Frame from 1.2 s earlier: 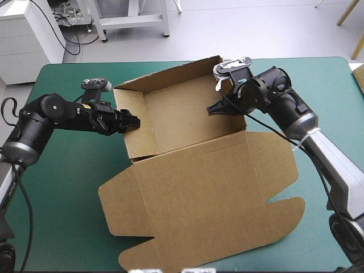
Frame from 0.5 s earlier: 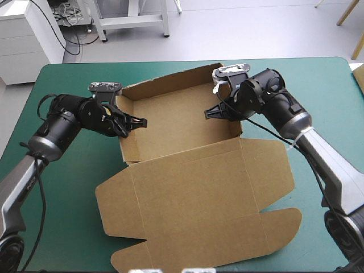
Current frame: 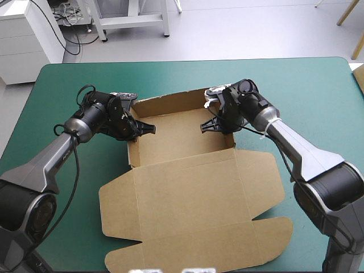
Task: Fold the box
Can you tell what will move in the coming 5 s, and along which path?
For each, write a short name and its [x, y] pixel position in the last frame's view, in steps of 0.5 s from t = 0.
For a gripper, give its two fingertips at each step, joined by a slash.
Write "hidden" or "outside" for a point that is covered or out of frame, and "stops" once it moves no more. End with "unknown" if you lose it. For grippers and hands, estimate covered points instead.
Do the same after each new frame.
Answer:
brown cardboard box: [192, 183] [193, 181] [195, 180] [195, 180] [195, 180] [195, 180] [195, 180] [210, 173] [281, 151] [310, 153] [323, 156]
left gripper: [136, 140]/[133, 140] [140, 137]/[136, 137] [143, 133]/[139, 133] [135, 112]/[130, 113] [112, 103]/[115, 116] [87, 190]/[93, 225] [83, 212]/[90, 258] stops
right gripper: [225, 133]/[229, 133] [223, 126]/[227, 126] [221, 120]/[225, 119] [222, 109]/[226, 109] [224, 106]/[229, 106] [221, 117]/[226, 116] [221, 121]/[226, 121] [236, 116]/[240, 116] [326, 112]/[330, 112] outside outside

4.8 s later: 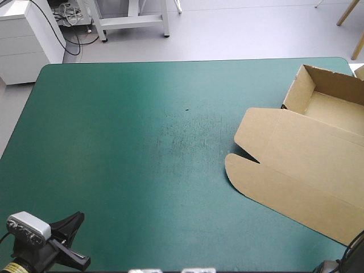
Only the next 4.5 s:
right gripper: outside outside outside outside [284, 170]/[317, 143] [286, 226]/[304, 197] [286, 233]/[304, 202] stops

